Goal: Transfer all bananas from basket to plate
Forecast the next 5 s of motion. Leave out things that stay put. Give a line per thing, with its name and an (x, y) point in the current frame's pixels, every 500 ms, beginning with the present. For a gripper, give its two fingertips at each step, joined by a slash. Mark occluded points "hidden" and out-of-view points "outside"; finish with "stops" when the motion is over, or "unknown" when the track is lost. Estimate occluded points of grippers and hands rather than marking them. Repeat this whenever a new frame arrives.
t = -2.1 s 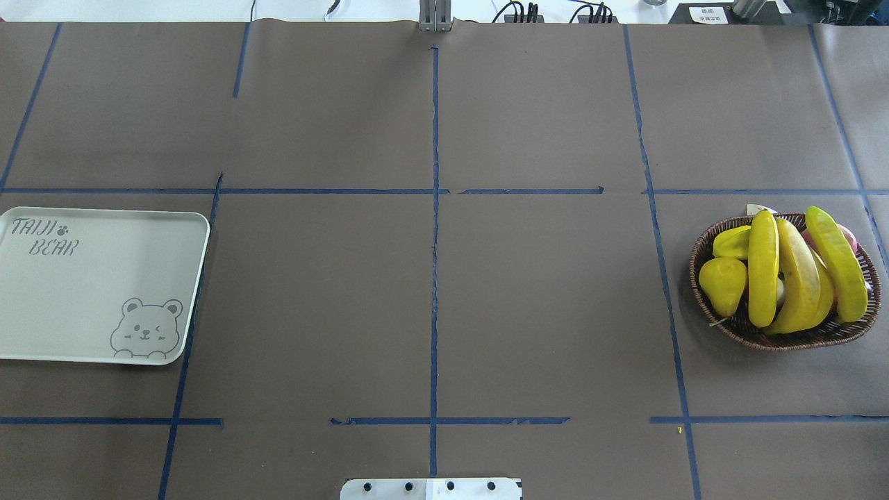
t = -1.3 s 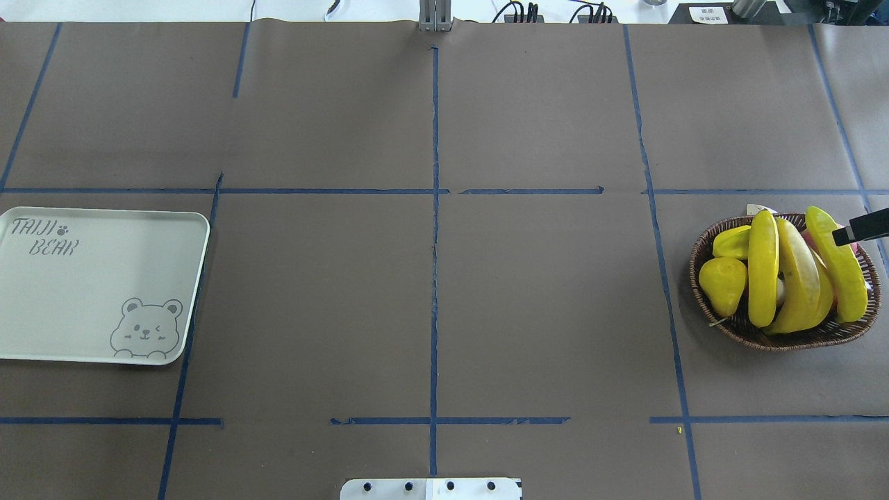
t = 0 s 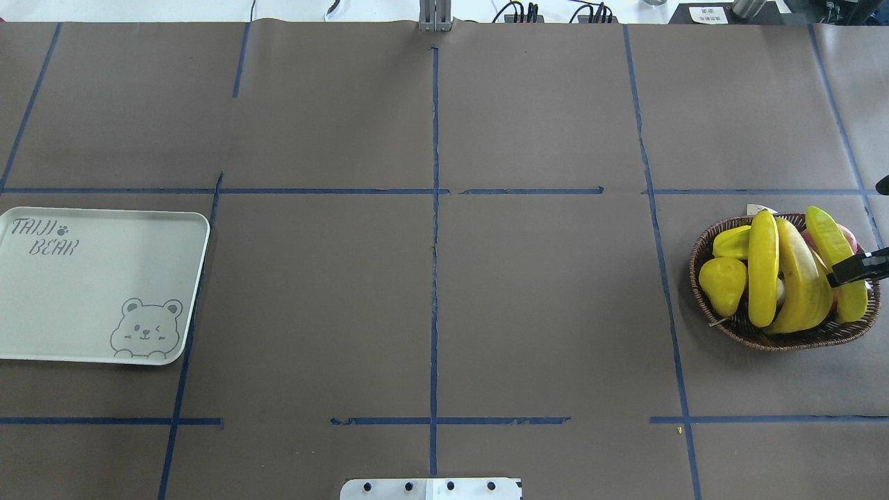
greenish-yellow banana: (840, 262) (841, 261) (860, 243) (852, 206) (800, 159) (676, 173) (563, 211) (479, 239) (443, 251) (425, 258) (421, 270)
robot's left gripper: outside outside outside outside outside outside (101, 181)/(143, 162) (250, 185)/(288, 147) (348, 227)/(389, 185) (396, 254)/(438, 214) (416, 258)/(458, 219)
robot's right gripper: (830, 281)/(868, 275) (830, 281)/(860, 276) (853, 257)/(874, 254) outside (807, 161)/(831, 158) (660, 182)/(683, 183) (551, 221)/(573, 225) (461, 256)/(483, 260) (420, 268)/(443, 271) (413, 272)/(436, 275) (408, 283)/(432, 286)

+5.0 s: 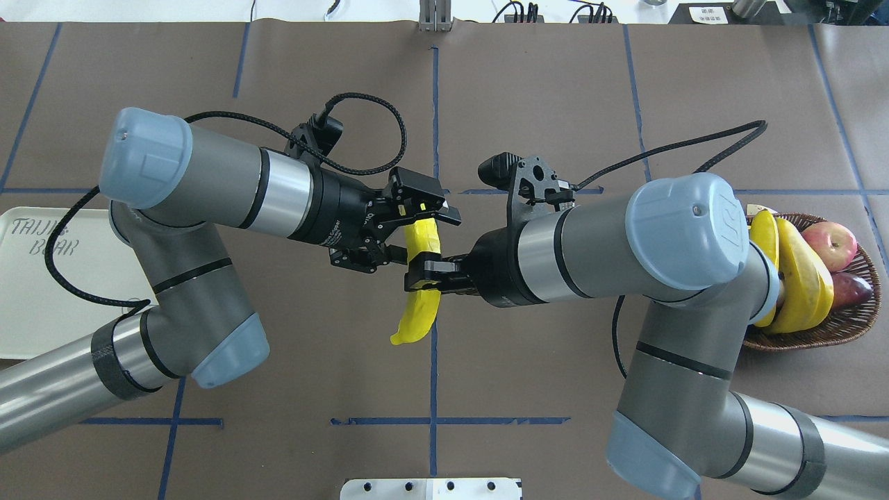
greenish-yellow banana: (421, 271) (423, 268) (427, 281) (374, 253) (265, 234) (110, 236) (36, 251) (18, 266) (13, 278) stops
robot's left gripper: (417, 258)/(458, 220) (431, 252)/(450, 235) (430, 250)/(446, 236) (394, 228)/(409, 214) (269, 209)/(285, 198) (107, 220)/(125, 214) (36, 231)/(55, 227) (14, 250)/(34, 245) outside/(47, 240) (11, 232)/(65, 221) (28, 214)/(84, 202)
robot's right gripper: (408, 283)/(432, 286) (408, 284)/(432, 287) (400, 280)/(446, 286) (410, 277)/(469, 284) (462, 248)/(518, 259) (502, 226)/(557, 241) (512, 218)/(566, 234) (520, 214)/(574, 230) (542, 201)/(595, 219) (654, 204)/(708, 211) (737, 240)/(794, 238)

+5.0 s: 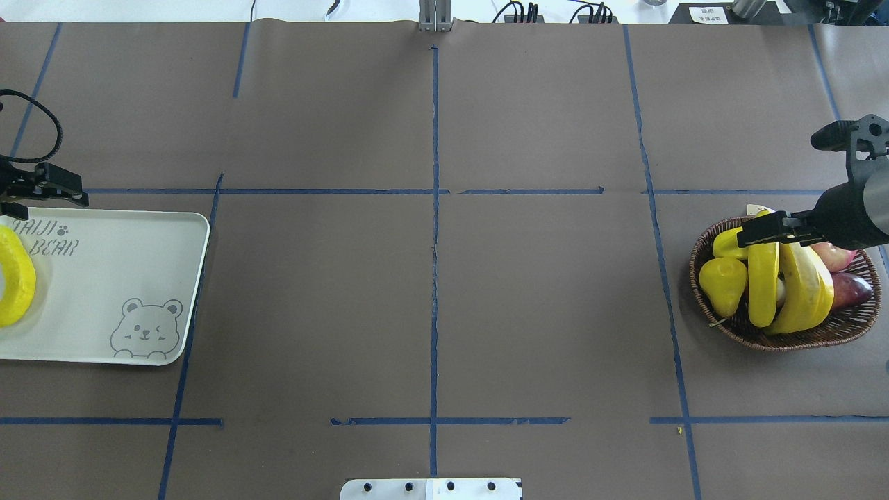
bright yellow banana: (763, 268) (763, 268) (763, 268) (763, 268) (763, 268) (763, 268) (762, 268) (764, 260) (756, 245) (663, 247) (570, 249)
robot's left gripper: (28, 214)/(84, 202) (35, 210)/(91, 197) (42, 208)/(97, 195) (48, 209)/(103, 196) (48, 210)/(104, 196) (48, 210)/(104, 196) (48, 210)/(103, 197) (47, 210)/(102, 197) (48, 210)/(104, 197) (91, 210)/(144, 195) (258, 209)/(303, 180)
robot's right gripper: (739, 240)/(795, 239) (745, 256)/(799, 258) (742, 271)/(787, 272) (741, 277)/(781, 278) (740, 279)/(778, 280) (740, 280)/(778, 280) (741, 280)/(775, 280) (747, 276)/(773, 277) (760, 249)/(787, 251) (715, 228)/(740, 232) (583, 224)/(605, 228)

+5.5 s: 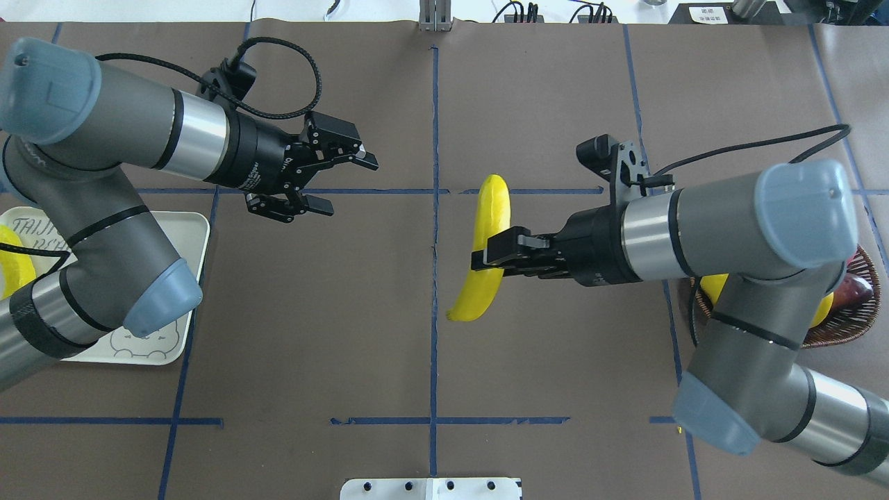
bright yellow banana: (486, 251) (422, 280) (410, 283) (409, 285) (409, 290) (381, 275) (260, 254) (145, 260) (56, 279) (57, 285) (65, 286)
robot's left gripper: (335, 208)/(376, 167) (382, 228)/(426, 187) (400, 263)/(446, 225) (408, 276)/(451, 243) (421, 268)/(440, 255) (398, 250)/(416, 237) (275, 220)/(291, 210) (116, 243)/(135, 236) (58, 259)/(78, 253) (42, 262)/(75, 256) (38, 251)/(95, 244)
robot's right gripper: (470, 263)/(492, 268) (402, 295)/(426, 299) (395, 297)/(419, 301) (395, 297)/(418, 301) (392, 305)/(424, 310) (398, 307)/(449, 315) (473, 280)/(519, 292) (553, 250)/(599, 264) (582, 237)/(630, 251) (602, 236)/(650, 248) (664, 245)/(713, 253)

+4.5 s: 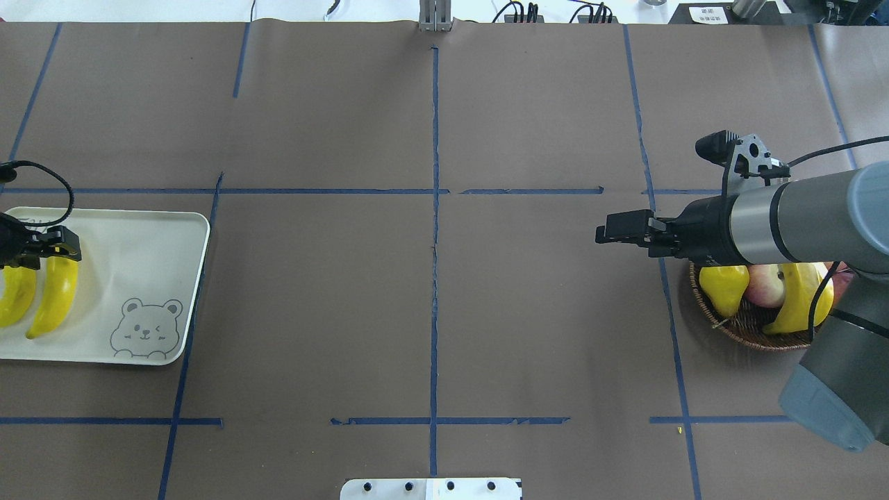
large golden banana: (797, 278) (797, 278) (797, 278) (797, 278) (797, 278) (797, 278) (797, 278) (800, 271) (800, 255) (688, 243) (577, 231)
robot's left gripper: (44, 262)/(74, 256) (36, 252)/(93, 245) (85, 233)/(146, 219) (166, 253)/(224, 234) (183, 262)/(241, 243) (187, 261)/(245, 242) (189, 260)/(247, 242) (189, 260)/(247, 242) (192, 259)/(250, 240) (232, 249)/(288, 227) (307, 238)/(356, 205)
robot's right gripper: (600, 235)/(648, 248) (659, 244)/(708, 251) (730, 265)/(783, 269) (773, 274)/(827, 277) (778, 276)/(831, 279) (779, 280)/(826, 283) (780, 282)/(821, 284) (787, 281)/(810, 282) (819, 254)/(840, 257) (745, 212)/(763, 216) (579, 215)/(599, 221)

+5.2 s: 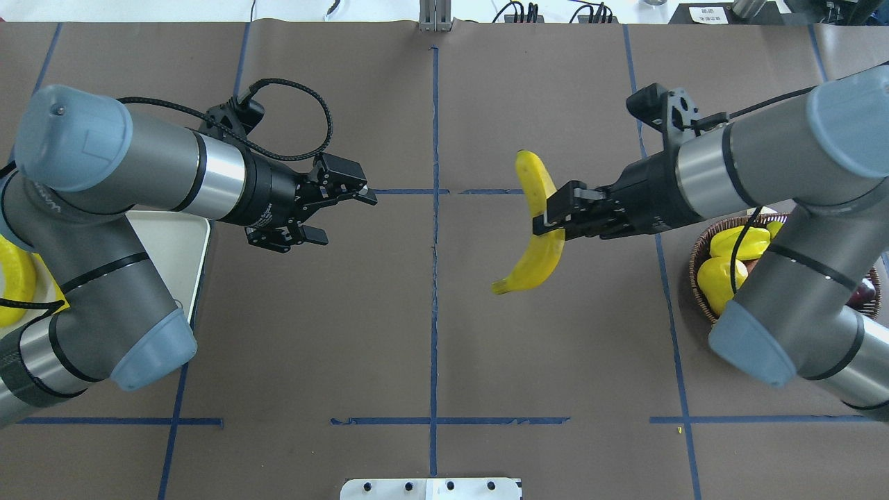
large golden banana: (539, 226) (477, 254) (434, 273) (431, 275) (432, 276) (412, 271) (252, 246) (132, 277) (103, 288) stops
robot's left gripper: (327, 236)/(373, 200) (369, 226)/(409, 181) (406, 246)/(445, 201) (423, 256)/(460, 214) (437, 248)/(452, 232) (414, 243)/(429, 228) (264, 215)/(279, 204) (140, 248)/(156, 239) (106, 263)/(123, 254) (89, 262)/(119, 249) (94, 258)/(146, 237)
robot's right gripper: (533, 228)/(554, 234) (449, 271)/(472, 275) (428, 280)/(452, 284) (426, 282)/(450, 286) (424, 281)/(454, 286) (425, 275)/(480, 285) (482, 257)/(534, 270) (522, 242)/(571, 257) (542, 230)/(591, 246) (591, 219)/(638, 234) (685, 243)/(734, 252)

